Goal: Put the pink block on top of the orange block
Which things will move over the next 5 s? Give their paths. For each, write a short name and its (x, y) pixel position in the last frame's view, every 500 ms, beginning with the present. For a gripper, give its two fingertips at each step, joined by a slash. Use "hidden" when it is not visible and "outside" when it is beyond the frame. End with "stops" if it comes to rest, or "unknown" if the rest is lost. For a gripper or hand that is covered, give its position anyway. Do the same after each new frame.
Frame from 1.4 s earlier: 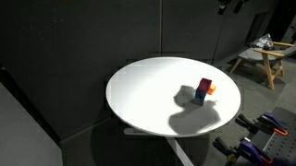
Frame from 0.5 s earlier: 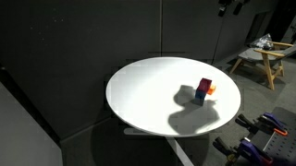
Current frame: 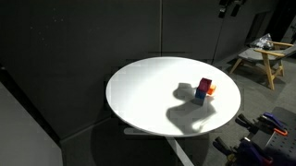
gripper: (234, 17)/(222, 19) (226, 24)/(216, 26) (219, 35)/(209, 38) (210, 46)/(201, 49) (208, 56)/(200, 60) (212, 62)/(205, 68) (216, 68)/(210, 74) (216, 72)/(210, 79) (213, 74)/(207, 81) (209, 76)/(202, 83) (207, 77)/(200, 83)

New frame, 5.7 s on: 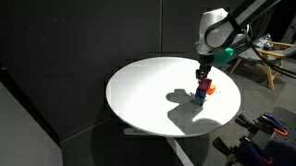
pink block: (205, 85) (205, 82) (206, 74) (207, 66) (209, 63) (212, 63) (214, 65) (214, 66) (214, 67) (213, 69) (213, 73)
gripper: (205, 79)/(201, 83) (205, 76)/(201, 80) (207, 69)/(202, 73) (208, 62)/(202, 65) (210, 58)/(204, 61) (213, 60)/(207, 63) (214, 61)/(209, 64) (214, 61)/(209, 64) (215, 62)/(209, 65) (214, 64)/(209, 67) (214, 68)/(209, 71)

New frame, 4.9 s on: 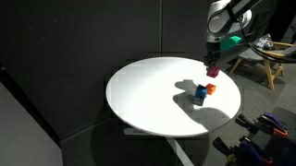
pink block: (213, 71) (214, 75) (214, 78) (214, 79) (213, 81) (213, 81) stops
gripper: (214, 67)/(209, 70) (215, 71)/(210, 74) (214, 73)/(210, 77) (214, 74)/(209, 78) (214, 76)/(209, 79) (214, 77)/(209, 80) (214, 77)/(209, 80) (215, 75)/(208, 80) (216, 74)/(208, 79) (213, 69)/(205, 74) (208, 65)/(201, 70)

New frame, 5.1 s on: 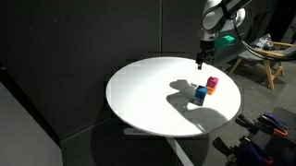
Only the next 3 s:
gripper: (208, 64)/(200, 69) (215, 64)/(207, 69) (224, 64)/(217, 68) (230, 62)/(223, 66) (233, 58)/(225, 62) (234, 55)/(225, 59) (235, 54)/(227, 58)

